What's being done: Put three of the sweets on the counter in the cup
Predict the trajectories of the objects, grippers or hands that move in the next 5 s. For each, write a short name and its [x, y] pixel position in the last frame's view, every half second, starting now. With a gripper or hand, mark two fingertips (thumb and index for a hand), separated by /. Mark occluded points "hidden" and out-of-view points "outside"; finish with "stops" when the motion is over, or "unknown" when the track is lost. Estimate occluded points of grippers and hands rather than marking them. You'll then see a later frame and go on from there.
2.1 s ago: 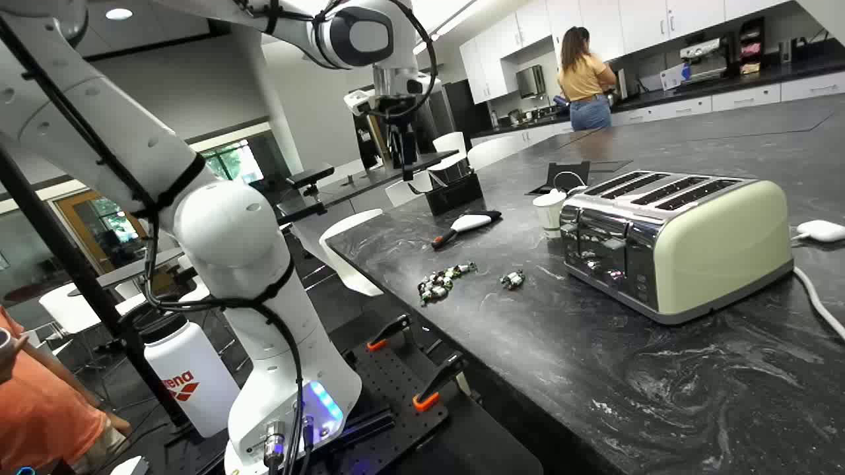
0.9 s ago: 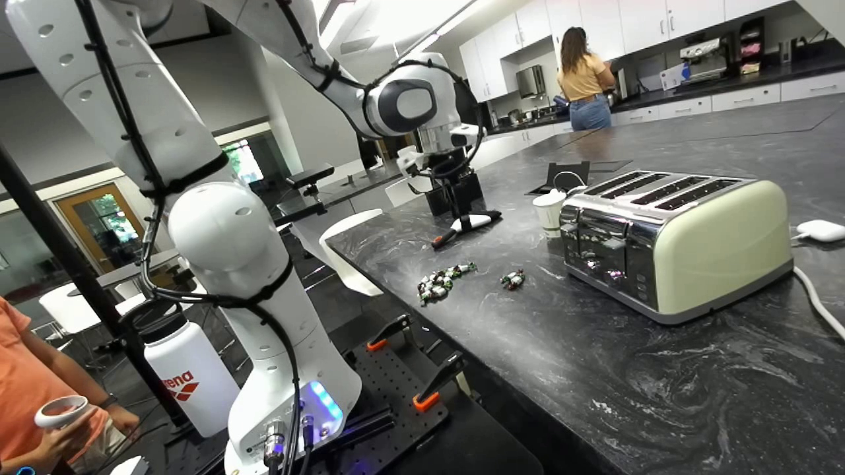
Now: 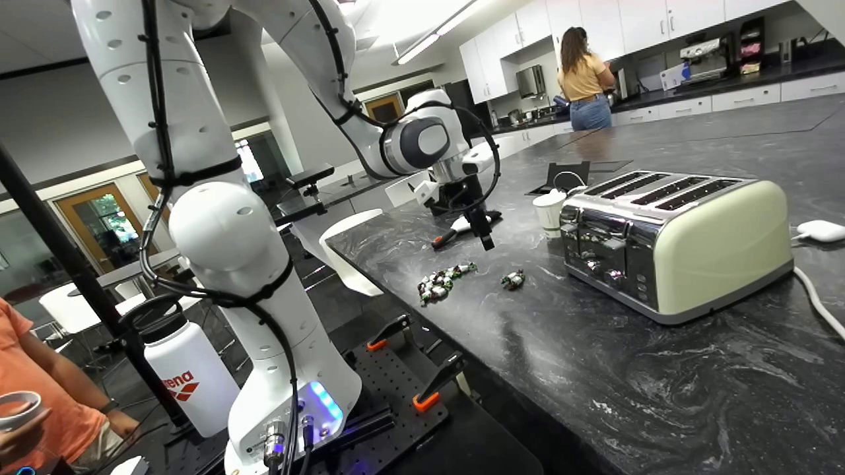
green and white wrapped sweet: [512, 280] [512, 280] [512, 280] [513, 279] [515, 275] [517, 262] [524, 219] [537, 181] [547, 183] [552, 189] [552, 191]
human hand on the left: [22, 414]/[49, 410] [31, 420]/[58, 415] [37, 422]/[64, 417] [40, 423]/[66, 419] [43, 415]/[70, 411] [40, 373]/[68, 370] [82, 346]/[107, 350] [137, 344]/[157, 351] [152, 349]/[172, 356] [148, 347]/[168, 354] [127, 341]/[149, 346]
gripper: [490, 247]/[479, 235] [513, 262]/[497, 250] [521, 270]/[505, 259] [519, 278]/[506, 270] [520, 276]/[513, 272] [521, 267]/[516, 264] [525, 223]/[520, 221] [540, 176]/[535, 175] [552, 183]/[547, 182] stops

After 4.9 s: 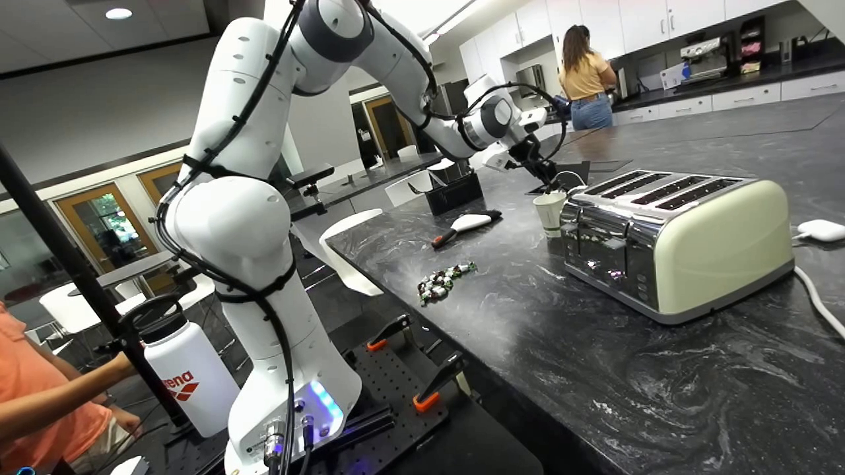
human hand on the left: [140, 344]/[160, 351] [93, 333]/[118, 332] [45, 321]/[76, 314] [17, 334]/[46, 327] [3, 363]/[22, 362] [1, 394]/[17, 397] [8, 413]/[31, 414] [15, 415]/[40, 416] [22, 417]/[48, 418] [26, 412]/[51, 412] [19, 373]/[46, 372]
gripper: [556, 187]/[551, 185] [555, 193]/[546, 190] [552, 185]/[536, 180] [515, 176]/[497, 175] [462, 216]/[446, 213] [453, 230]/[437, 225] [458, 247]/[443, 242] [464, 259]/[449, 253] [466, 264]/[452, 258] [464, 271]/[459, 268] [466, 259]/[466, 259]

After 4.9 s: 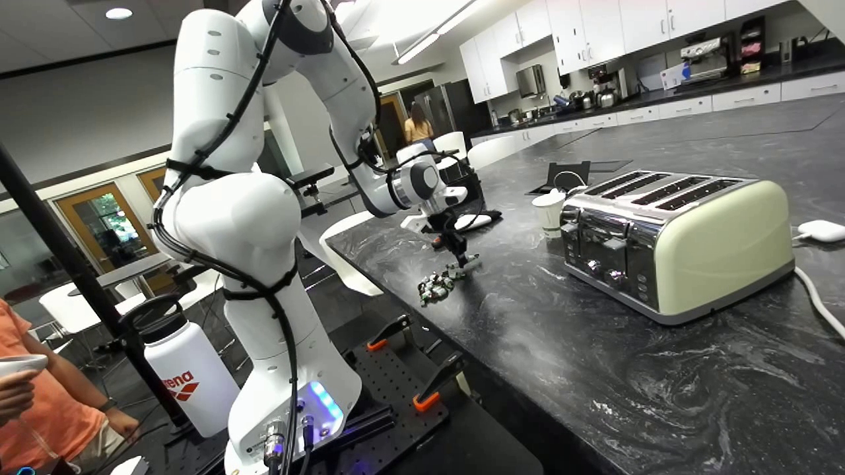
green and white wrapped sweet: [463, 261] [489, 231] [515, 201] [530, 189] [538, 190] [543, 190] hidden hidden hidden hidden hidden
human hand on the left: [13, 373]/[40, 372] [61, 370]/[84, 372] [108, 366]/[129, 372] [128, 365]/[148, 373] [131, 366]/[150, 374] [115, 353]/[135, 361] [92, 336]/[115, 343] outside outside outside outside
gripper: [464, 263]/[464, 263] [486, 211]/[486, 211] [514, 184]/[514, 184] [542, 192]/[542, 192] [547, 189]/[546, 189] [551, 191]/[544, 193] [542, 183]/[525, 188] [480, 197]/[464, 199] [446, 246]/[435, 240] [441, 267]/[431, 257] [444, 275]/[432, 264]

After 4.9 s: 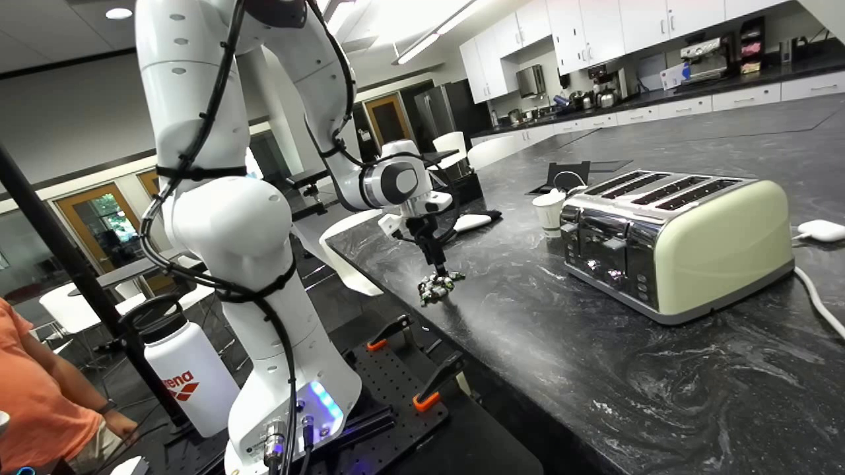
green and white wrapped sweet: [453, 276] [453, 276] [453, 276] [455, 274] [467, 246] [484, 207] [511, 201] [535, 195] [544, 189] [545, 191] hidden
human hand on the left: outside outside [0, 425]/[13, 430] [0, 411]/[7, 418] [26, 384]/[41, 388] [66, 355]/[94, 353] [98, 363]/[123, 366] [125, 369]/[146, 376] [127, 368]/[148, 376] [87, 352]/[113, 353] outside
human hand on the right: [137, 424]/[133, 439] [137, 424]/[133, 439] [137, 424]/[133, 439] [137, 424]/[133, 439] [138, 424]/[134, 439] [139, 423]/[135, 439] [144, 420]/[139, 436] stops
gripper: [443, 274]/[432, 263] [452, 276]/[439, 266] [456, 277]/[446, 269] [455, 276]/[452, 274] [467, 256]/[464, 255] [488, 207]/[484, 207] [516, 195]/[513, 195] [540, 197]/[536, 197] [547, 190]/[543, 190] [551, 187]/[538, 186] [538, 173]/[520, 173]

